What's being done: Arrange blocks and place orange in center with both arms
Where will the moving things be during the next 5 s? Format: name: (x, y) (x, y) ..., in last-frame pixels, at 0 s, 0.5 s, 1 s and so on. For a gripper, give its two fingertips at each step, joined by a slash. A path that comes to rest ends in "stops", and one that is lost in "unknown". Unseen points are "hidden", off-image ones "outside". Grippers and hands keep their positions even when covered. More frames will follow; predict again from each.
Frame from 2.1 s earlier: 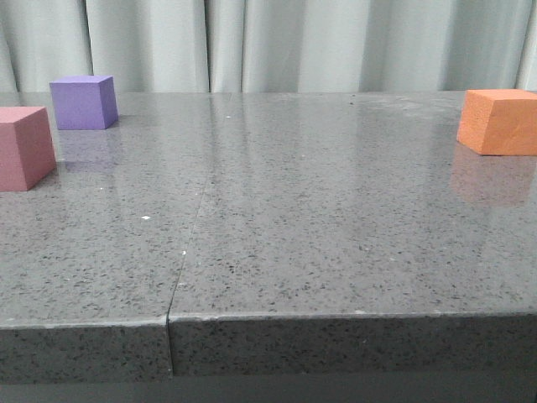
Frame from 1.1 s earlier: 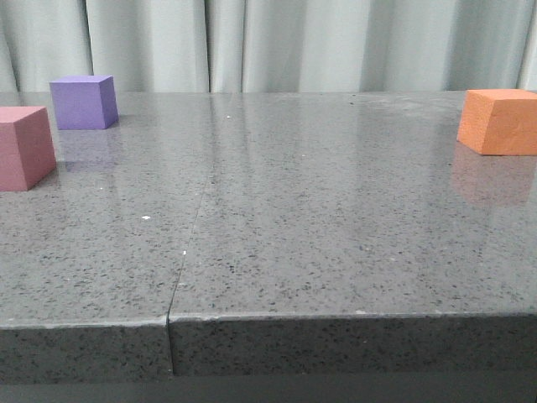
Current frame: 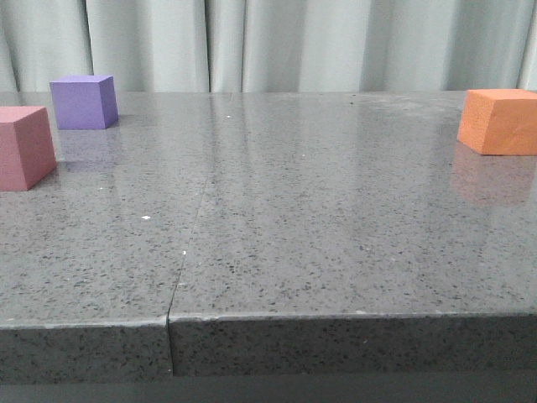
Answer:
orange block: (502, 122) (502, 122) (502, 122) (502, 122) (494, 118) (458, 100) (324, 76) (268, 96) (269, 111) (269, 119) (269, 120)
robot's right gripper: outside outside outside (489, 75)/outside (480, 116)/(530, 123) (436, 93)/(483, 106) (283, 57)/(327, 70) (245, 98)/(289, 113) (247, 98)/(291, 114) (242, 96)/(298, 116) (247, 41)/(306, 64)

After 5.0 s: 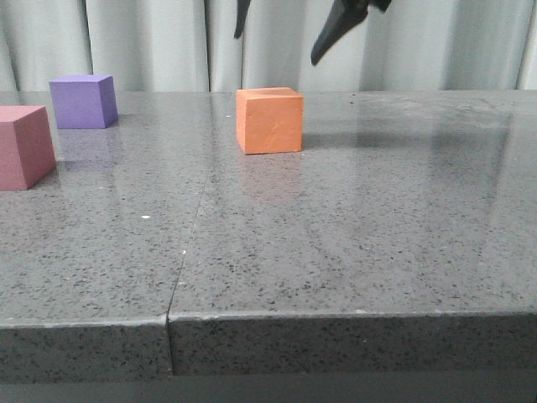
robot's left gripper: outside outside outside outside outside outside outside outside outside (193, 1)/(216, 8) (246, 37)/(270, 48)
robot's right gripper: (249, 35)/(306, 58) outside outside outside outside outside outside stops

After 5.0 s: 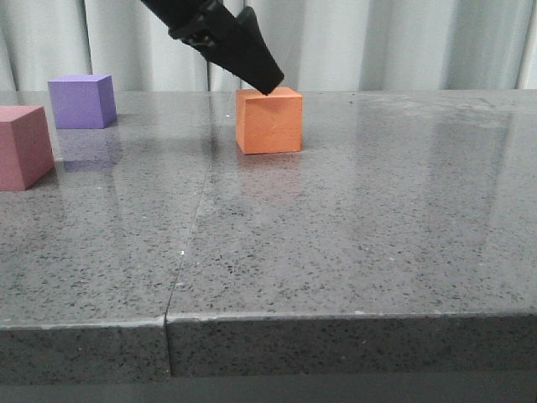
orange block: (269, 120) (269, 120) (269, 120) (248, 98) (165, 55) (78, 59) (52, 106) (53, 115) stops
robot's left gripper: (244, 36)/(268, 46) (251, 64)/(275, 76) (257, 78)/(273, 86) (249, 65)/(266, 69) outside (12, 12)/(58, 12) (24, 61)/(65, 60) (20, 67)/(72, 66) outside outside outside

